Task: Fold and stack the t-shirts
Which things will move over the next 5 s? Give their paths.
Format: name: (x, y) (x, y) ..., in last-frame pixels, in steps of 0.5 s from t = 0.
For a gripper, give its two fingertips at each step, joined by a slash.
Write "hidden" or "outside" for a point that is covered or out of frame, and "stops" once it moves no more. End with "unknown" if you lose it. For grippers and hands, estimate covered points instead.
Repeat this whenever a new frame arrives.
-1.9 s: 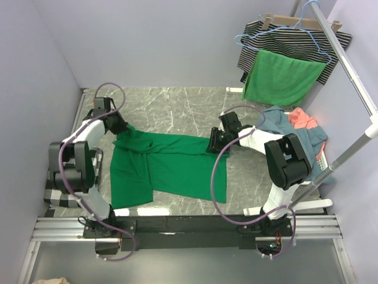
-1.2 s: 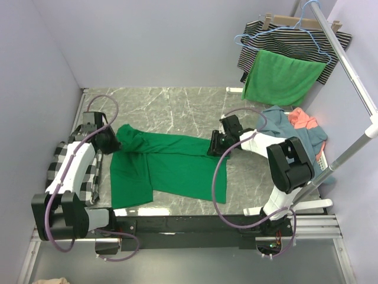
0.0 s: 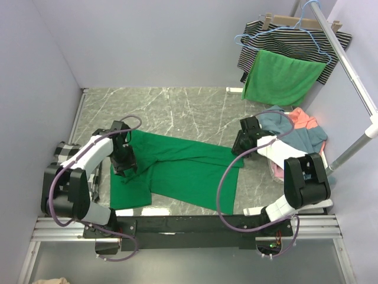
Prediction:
green t-shirt: (170, 172) (170, 172) (169, 163) (168, 156) stops
robot's left gripper: (125, 176)/(135, 172) (123, 145)/(137, 139) (123, 140)/(136, 133) (112, 133)/(123, 124) (116, 136)/(128, 127) (118, 163)/(128, 152) (120, 169)/(127, 160) (118, 161)/(123, 152) (125, 162)/(129, 152) (120, 149)/(129, 139) (123, 154)/(132, 149)
robot's right gripper: (233, 152)/(238, 154) (218, 153)/(224, 155) (215, 153)/(220, 154) (214, 138)/(219, 140) (220, 134)/(228, 136) (220, 139)/(228, 142) (221, 141)/(229, 143) stops

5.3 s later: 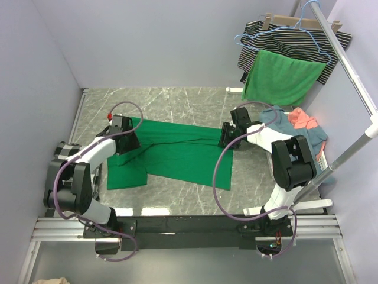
green t-shirt: (167, 154) (167, 154) (167, 154) (167, 152) (167, 152) (167, 152) (167, 152) (167, 145) (166, 135) stops
robot's left gripper: (126, 151)/(137, 146) (128, 154)/(138, 151) (133, 150)/(133, 150) (130, 131)/(130, 131) (130, 132)/(130, 132) (129, 133)/(130, 133) (129, 132)/(129, 132) (123, 105)/(123, 105) (121, 79)/(122, 79) (118, 77)/(122, 78) (111, 77)/(128, 80)
robot's right gripper: (219, 145)/(227, 147) (218, 146)/(226, 148) (220, 146)/(228, 147) (228, 139)/(239, 143) (229, 138)/(235, 140) (229, 139)/(236, 141) (233, 141)/(233, 141) (236, 109)/(236, 109) (233, 102)/(233, 102) (234, 95)/(234, 95) (232, 96)/(232, 96)

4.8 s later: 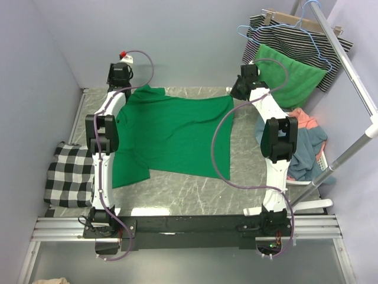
green t-shirt: (167, 134) (167, 135) (166, 135) (166, 135) (166, 135) (166, 135) (165, 137) (163, 140) (163, 144) (166, 153) (171, 165)
robot's left gripper: (110, 77)/(120, 79) (124, 76)/(140, 79) (123, 90)/(137, 88) (132, 92)/(144, 90) (135, 93)/(142, 92) (138, 94)/(138, 94) (131, 89)/(131, 89) (130, 96)/(130, 96) (126, 109)/(126, 109) (143, 141)/(143, 141) (153, 169)/(153, 169)
robot's right gripper: (233, 95)/(233, 95) (228, 97)/(228, 97) (223, 100)/(223, 100) (222, 102)/(222, 102) (222, 104)/(222, 104) (222, 108)/(222, 108) (222, 112)/(222, 112) (217, 119)/(217, 119) (219, 132)/(219, 132) (215, 150)/(215, 150) (215, 167)/(215, 167)

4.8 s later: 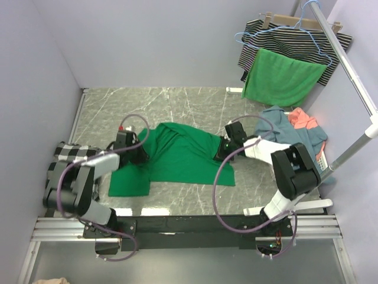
green t-shirt: (169, 160) (174, 175) (173, 166) (169, 157) (166, 156) (165, 162) (166, 158) (166, 153) (165, 157) (164, 162) (164, 163)
robot's left gripper: (150, 158)/(150, 158) (148, 160)/(148, 160) (129, 117)/(129, 117) (119, 101)/(119, 101) (128, 114)/(128, 114) (122, 133)/(122, 133) (117, 101)/(117, 101) (111, 105)/(111, 105) (117, 116)/(117, 116) (116, 122)/(116, 122) (106, 142)/(121, 133)
robot's right gripper: (215, 159)/(215, 159) (222, 159)/(222, 159) (231, 111)/(231, 111) (231, 105)/(231, 105) (224, 116)/(224, 116) (230, 137)/(230, 137) (233, 108)/(233, 108) (234, 110)/(234, 110) (233, 114)/(233, 114) (230, 133)/(230, 133) (231, 137)/(240, 141)

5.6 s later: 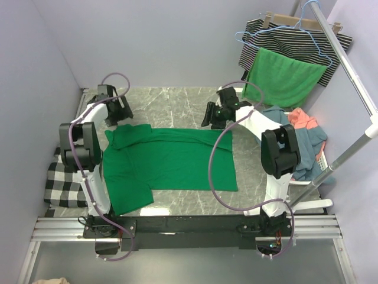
robot's left gripper: (118, 123)/(132, 117) (123, 129)/(133, 125) (128, 128)/(129, 127) (129, 117)/(129, 117) (129, 135)/(129, 135) (113, 151)/(132, 143) (126, 146)/(142, 138) (118, 147)/(135, 139) (127, 124)/(143, 118) (129, 137)/(146, 131) (131, 132)/(148, 126)
robot's right gripper: (203, 125)/(211, 127) (200, 128)/(209, 130) (200, 129)/(209, 131) (201, 130)/(209, 131) (204, 143)/(212, 144) (204, 140)/(212, 142) (199, 131)/(207, 133) (214, 138)/(221, 141) (217, 137)/(225, 139) (209, 135)/(217, 137) (216, 135)/(223, 138)

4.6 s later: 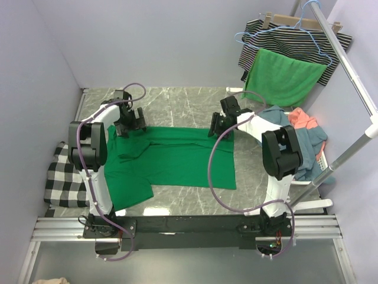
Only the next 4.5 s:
green t-shirt: (164, 161) (168, 156) (170, 153) stops
robot's left gripper: (129, 136)/(146, 131) (134, 128)/(150, 122) (143, 118)/(159, 114) (122, 118)/(140, 110) (117, 164)/(133, 151) (118, 178)/(132, 163) (103, 180)/(116, 163) (107, 182)/(120, 168) (116, 175)/(119, 172) (119, 172)/(119, 172)
robot's right gripper: (209, 136)/(217, 138) (218, 132)/(226, 136) (222, 123)/(230, 126) (223, 122)/(232, 124) (222, 161)/(231, 164) (219, 171)/(228, 173) (222, 178)/(231, 182) (223, 183)/(232, 186) (225, 185)/(229, 187) (228, 181)/(228, 181)

